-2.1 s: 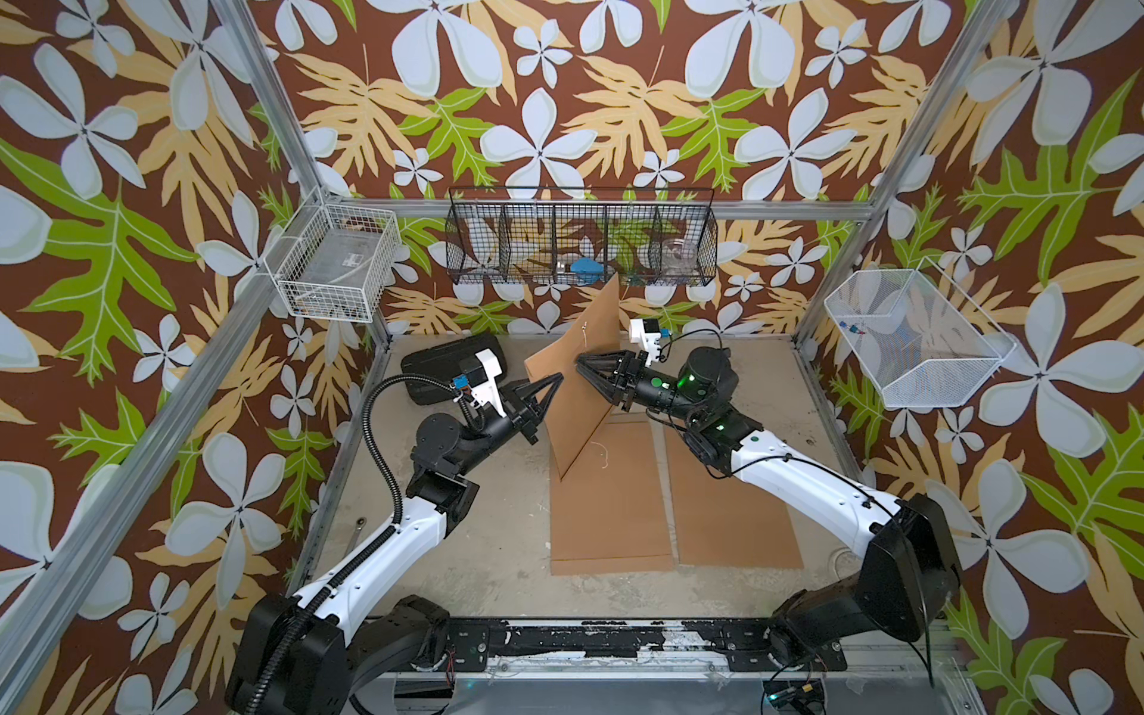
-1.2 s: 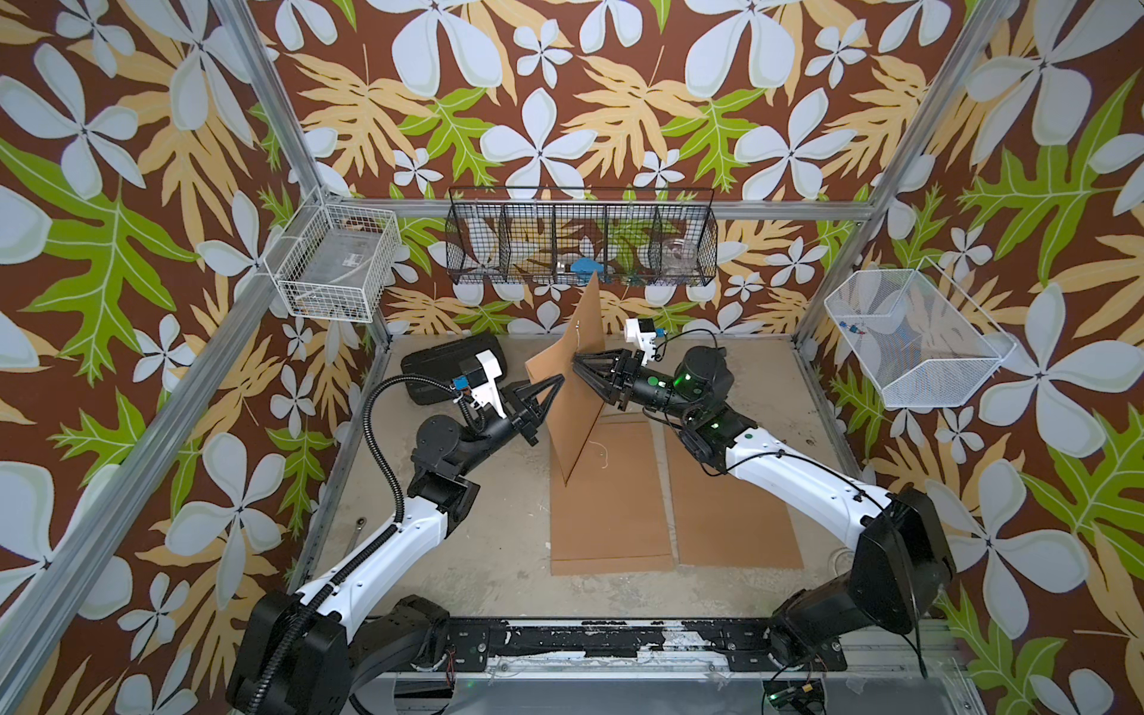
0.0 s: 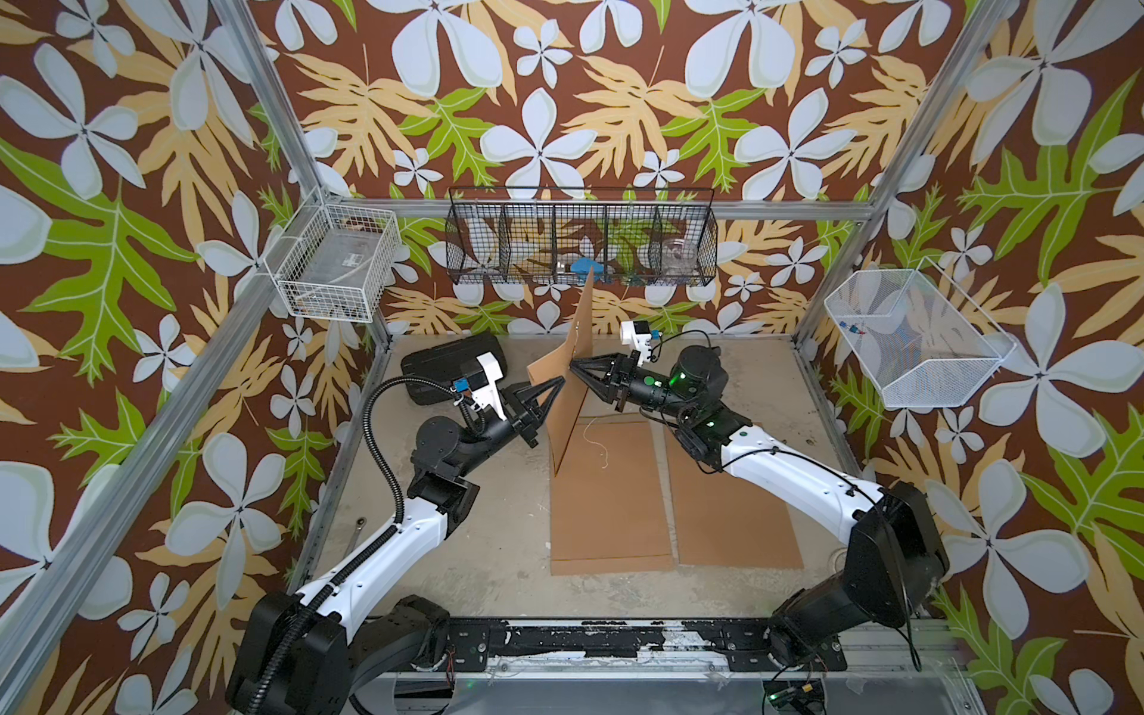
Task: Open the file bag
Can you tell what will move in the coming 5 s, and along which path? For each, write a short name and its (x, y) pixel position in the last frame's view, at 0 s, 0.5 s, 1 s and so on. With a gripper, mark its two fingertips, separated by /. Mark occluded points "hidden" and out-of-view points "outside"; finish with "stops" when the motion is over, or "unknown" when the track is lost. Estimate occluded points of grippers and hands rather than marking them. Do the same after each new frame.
brown paper file bag: (567, 374) (567, 374) (567, 375) (566, 375) (582, 377) (594, 373) (594, 392) (597, 408) (599, 413) (590, 408) (584, 404)
robot's left gripper: (562, 378)/(563, 379) (563, 380)/(563, 381) (561, 379)/(561, 380) (559, 379)/(559, 380) (559, 379)/(560, 380) (559, 359)/(560, 359) (565, 359)/(566, 359) (575, 373)/(575, 373) (579, 379)/(580, 380) (583, 387)/(583, 387) (587, 390)/(588, 390)
robot's right gripper: (571, 363)/(571, 366) (570, 363)/(570, 365) (569, 365)/(569, 365) (570, 369)/(570, 370) (578, 368)/(578, 372) (604, 371)/(612, 370) (617, 387)/(628, 378) (589, 387)/(598, 374) stops

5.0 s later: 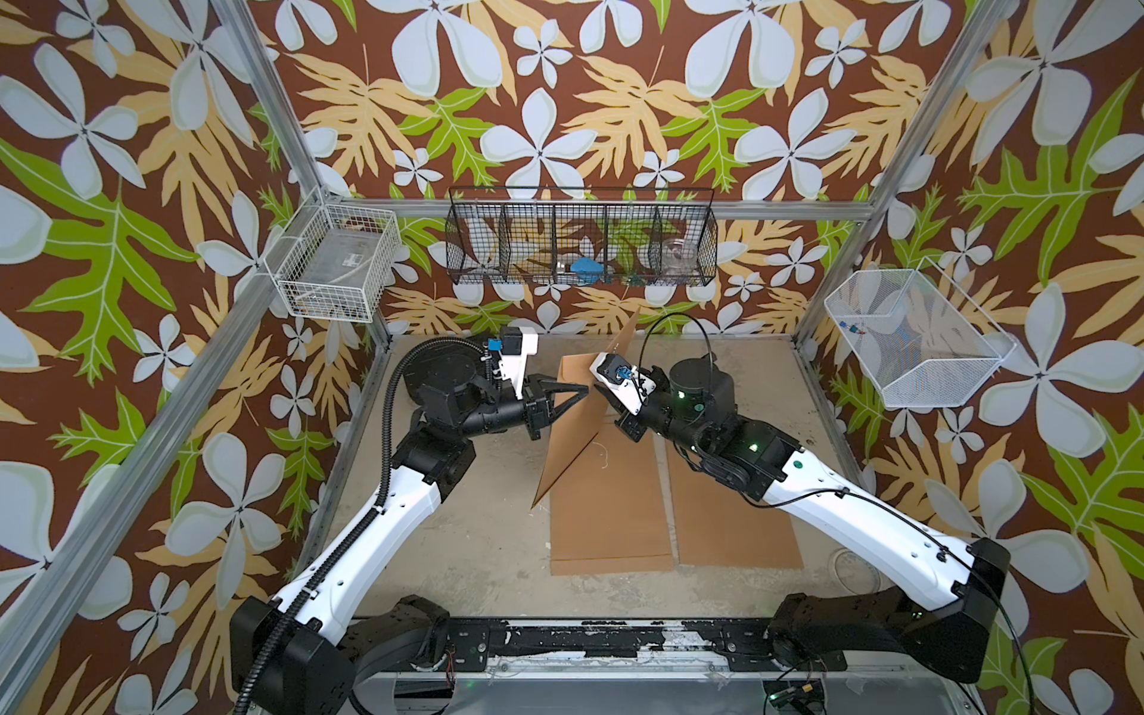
robot's right gripper: (595, 386)/(601, 378) (595, 386)/(597, 382) (596, 386)/(597, 385) (596, 387)/(597, 386) (594, 390)/(594, 390) (596, 397)/(597, 397) (614, 387)/(615, 386) (625, 376)/(625, 376) (622, 371)/(623, 371) (622, 377)/(623, 377) (617, 394)/(626, 385)

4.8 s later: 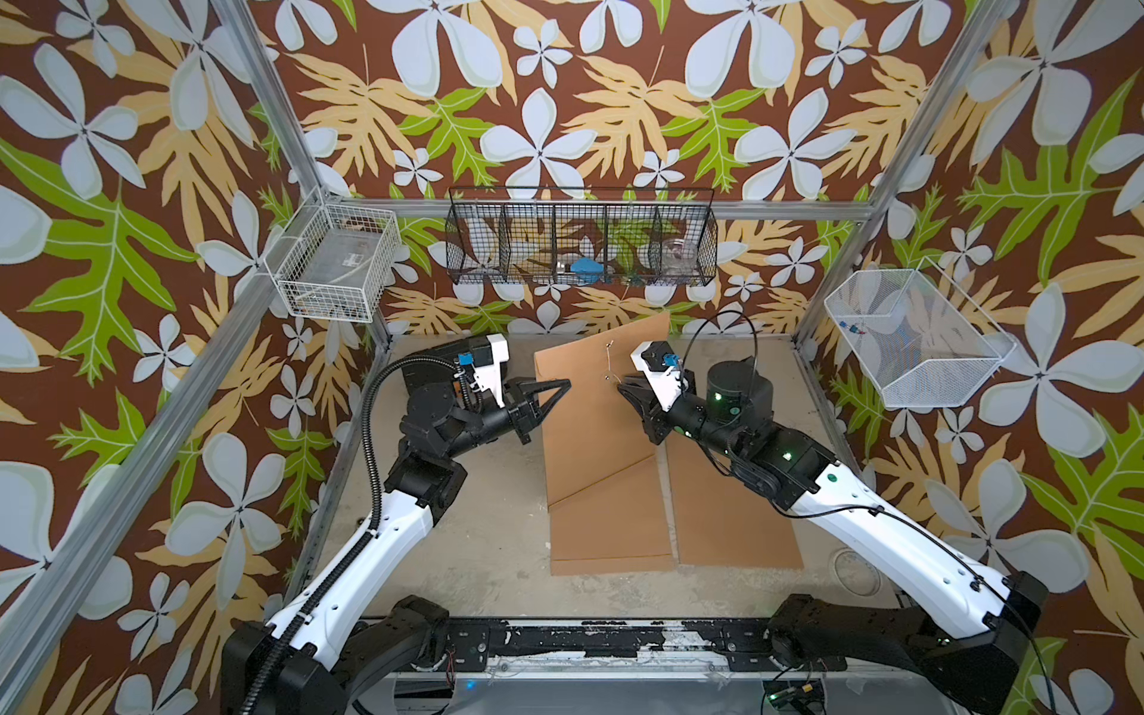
brown paper file bag: (602, 404) (601, 402) (599, 402) (599, 404) (599, 405) (601, 415) (597, 401) (593, 388) (593, 381) (589, 384) (594, 401)
robot's right gripper: (618, 386)/(624, 380) (617, 393)/(626, 384) (615, 387)/(622, 381) (616, 382)/(616, 381) (624, 377)/(624, 376) (613, 373)/(613, 373) (597, 380)/(597, 379) (599, 395)/(599, 395) (606, 402)/(606, 402) (625, 386)/(625, 386) (624, 362)/(625, 362)

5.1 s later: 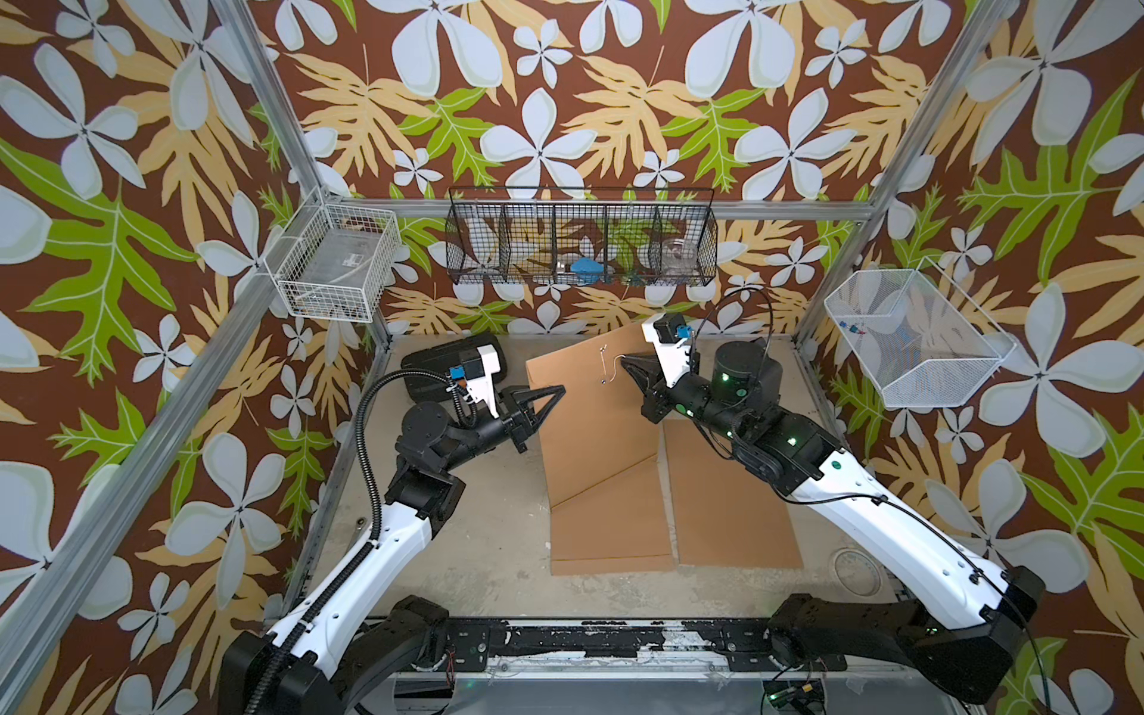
brown paper file bag: (595, 406) (599, 409) (599, 406) (595, 391) (589, 378) (585, 375) (584, 378) (587, 388) (590, 405) stops
robot's left gripper: (562, 387)/(562, 388) (565, 388)/(565, 388) (565, 389)/(565, 389) (560, 373)/(560, 373) (555, 363)/(555, 364) (548, 363)/(549, 363) (545, 366)/(546, 366) (550, 375)/(550, 376) (556, 389)/(556, 390) stops
robot's right gripper: (621, 361)/(622, 361) (603, 373)/(604, 373) (590, 382)/(591, 381) (589, 399)/(589, 399) (598, 415)/(599, 414) (619, 403)/(619, 403) (638, 387)/(639, 386) (655, 363)/(655, 363) (644, 350)/(645, 349) (614, 347)/(614, 347) (577, 359)/(578, 359)

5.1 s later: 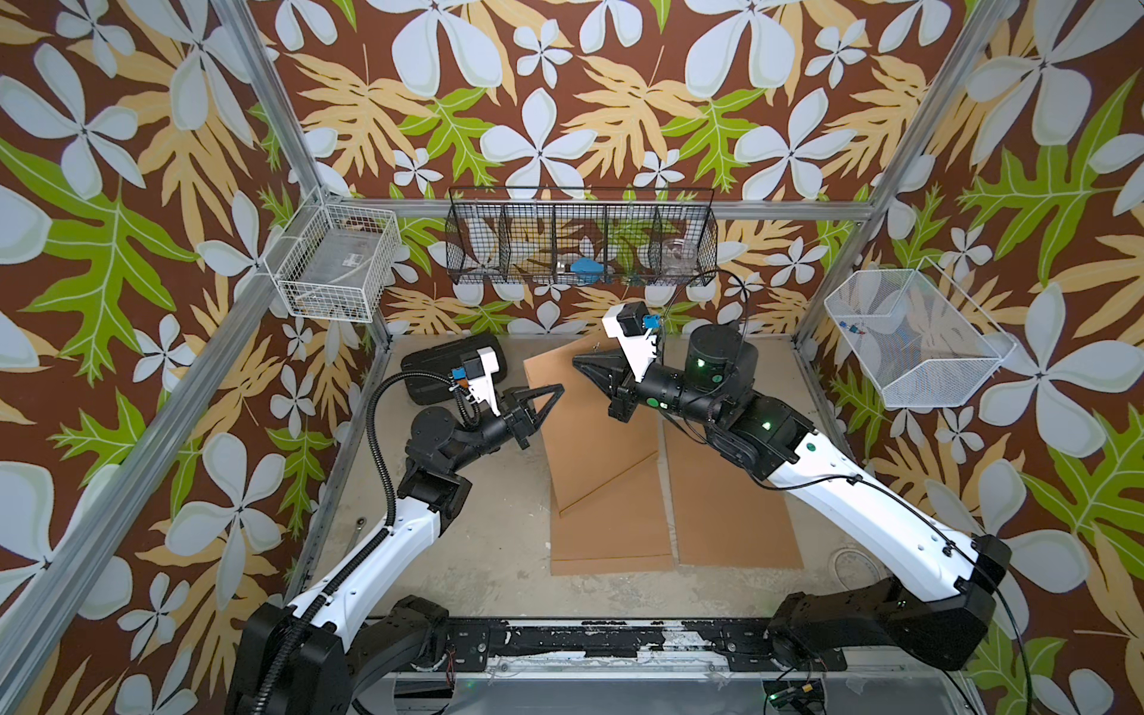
brown paper file bag: (594, 411) (591, 386) (587, 370) (585, 365) (586, 370) (590, 384) (595, 408) (595, 409) (594, 385) (599, 391) (608, 419)
robot's left gripper: (560, 386)/(561, 387) (554, 367)/(555, 367) (548, 359)/(549, 359) (544, 355)/(545, 355) (544, 360)/(545, 360) (547, 371)/(548, 372) (557, 391)/(558, 391) (560, 397)/(560, 398) (559, 375)/(559, 375) (563, 371)/(563, 372) (567, 403)/(568, 404)
robot's right gripper: (573, 362)/(573, 361) (583, 388)/(583, 387) (589, 411)/(589, 410) (596, 417)/(596, 417) (625, 401)/(626, 401) (656, 376)/(657, 376) (676, 345)/(677, 345) (679, 342)/(679, 341) (667, 389)/(676, 380) (681, 392)/(695, 383) (674, 385)/(686, 372)

